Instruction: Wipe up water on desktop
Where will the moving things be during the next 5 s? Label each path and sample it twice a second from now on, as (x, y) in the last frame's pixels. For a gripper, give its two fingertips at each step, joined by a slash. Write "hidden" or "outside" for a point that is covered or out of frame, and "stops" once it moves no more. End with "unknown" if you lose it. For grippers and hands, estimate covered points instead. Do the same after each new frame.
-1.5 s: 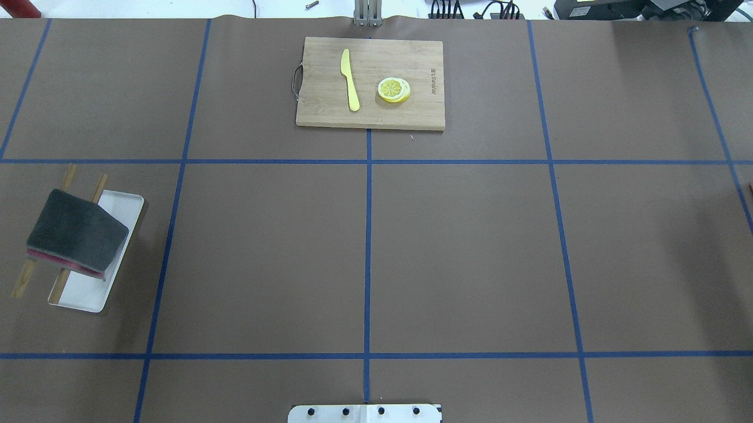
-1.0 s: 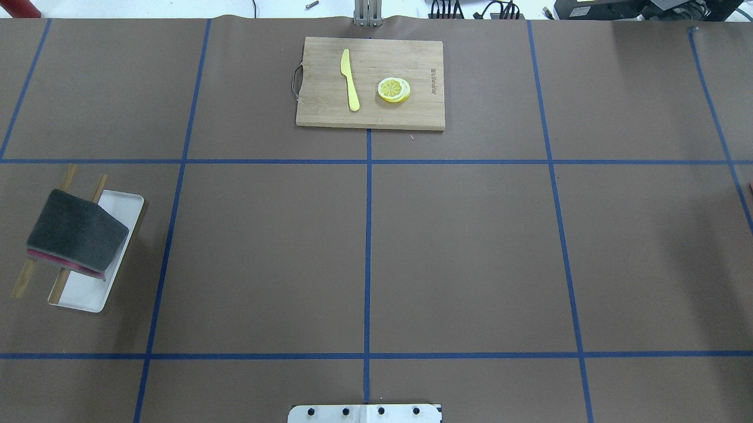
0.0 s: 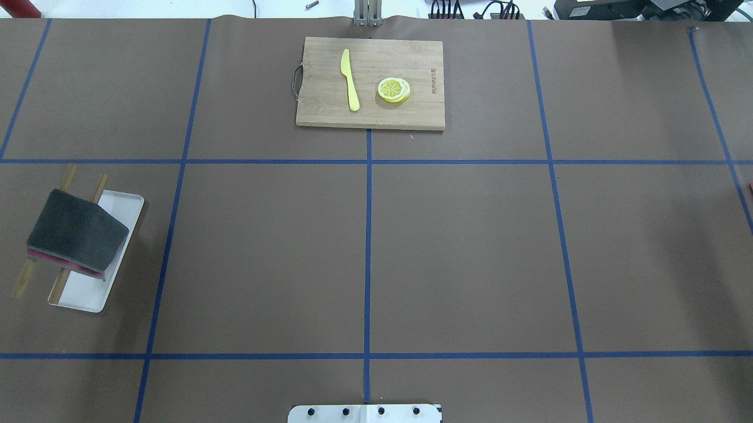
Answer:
gray and pink cloth: (75, 233) (75, 233) (75, 233) (75, 233) (75, 233) (75, 233) (75, 233) (75, 233) (75, 233) (78, 230) (88, 206)
robot's left gripper: outside outside outside outside/(4, 184) (19, 193)/(51, 204) (46, 197)/(63, 203) (48, 197)/(63, 203) (49, 198)/(63, 203) (50, 198)/(63, 203) (54, 196)/(58, 197) (58, 189)/(59, 190)

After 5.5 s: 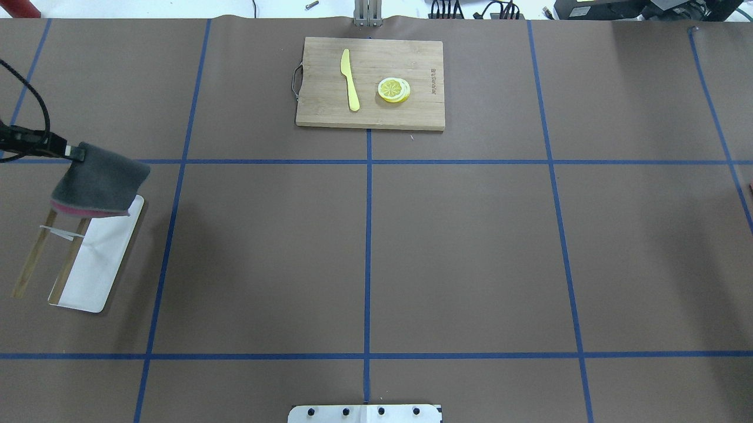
gray and pink cloth: (99, 181) (162, 128) (226, 99) (271, 87) (310, 92) (343, 114) (358, 129) (361, 130) (359, 130) (358, 130) (353, 136)
robot's left gripper: (83, 155)/(84, 155) (141, 89)/(141, 89) (207, 62)/(207, 61) (250, 49)/(250, 48) (288, 47)/(288, 46) (324, 76)/(325, 74) (343, 92)/(343, 91) (346, 95)/(347, 93) (344, 94)/(345, 93) (343, 94)/(343, 93) (328, 109)/(341, 85)
robot's right gripper: outside outside (599, 146)/(627, 111) (441, 175)/(472, 132) (372, 188)/(407, 143) (364, 176)/(399, 136) (367, 170)/(399, 136) (377, 157)/(387, 147) (384, 155)/(385, 154) stops

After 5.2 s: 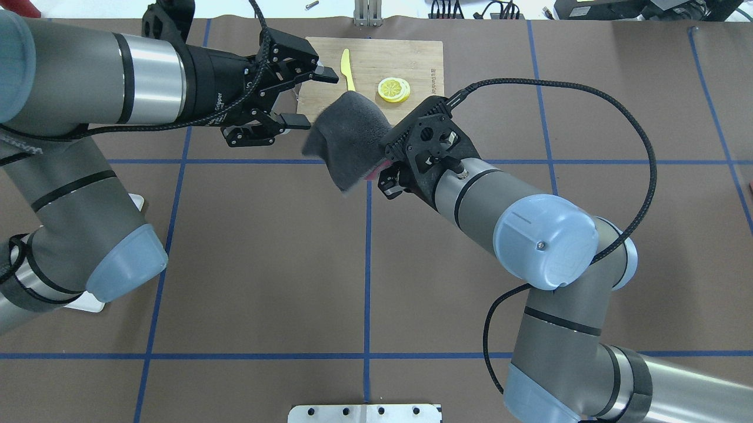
gray and pink cloth: (351, 139) (411, 112) (471, 85) (515, 76) (545, 81) (575, 88) (648, 142) (714, 189) (688, 202) (599, 204) (491, 221)
robot's left gripper: (310, 118)/(332, 80) (245, 131)/(278, 97) (141, 130)/(180, 118) outside/(40, 141) outside outside outside stops
robot's right gripper: (389, 142)/(390, 141) (424, 103)/(425, 102) (485, 75)/(486, 74) (539, 62)/(540, 61) (563, 73)/(565, 73) (585, 86)/(586, 86) (655, 142)/(656, 141) outside (728, 192)/(730, 192) (592, 193)/(593, 193) (467, 207)/(469, 207)

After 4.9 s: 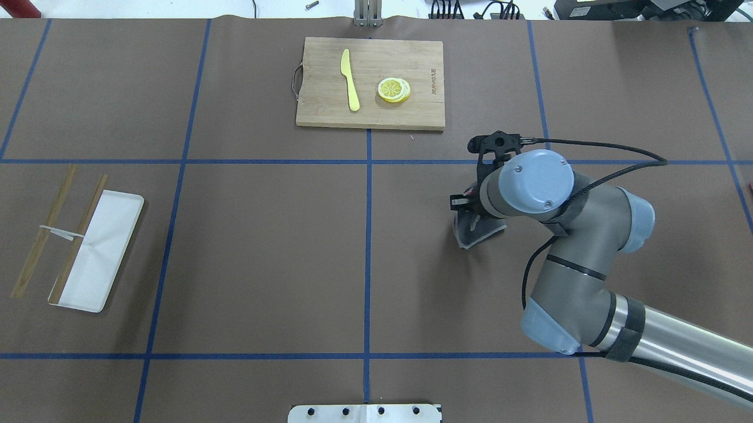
gray and pink cloth: (482, 220) (553, 230) (623, 240) (662, 247) (608, 245) (555, 243) (503, 245) (507, 260) (586, 271) (651, 270) (623, 256)
robot's right gripper: (476, 205)/(477, 205) (489, 223)/(490, 223) (600, 247)/(601, 247) (723, 255)/(725, 255) (719, 239)/(721, 239) (616, 222)/(617, 222) (497, 238)/(499, 238) (517, 261)/(518, 261) (618, 284)/(619, 284) (685, 277)/(686, 276) (648, 252)/(650, 252)

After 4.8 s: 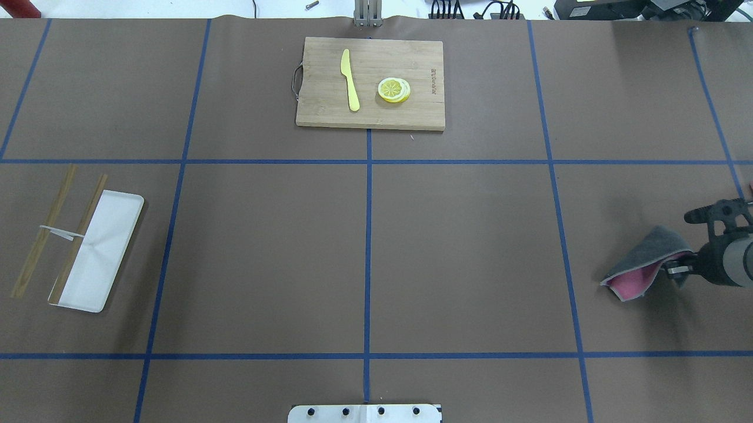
gray and pink cloth: (649, 263) (583, 244) (491, 248) (428, 240) (490, 180) (624, 134) (744, 146) hidden hidden hidden hidden
robot's right gripper: (672, 263)/(673, 263) (599, 236)/(600, 236) (493, 237)/(494, 237) (442, 231)/(444, 231) (502, 174)/(503, 173) (638, 134)/(639, 134) outside outside outside outside outside

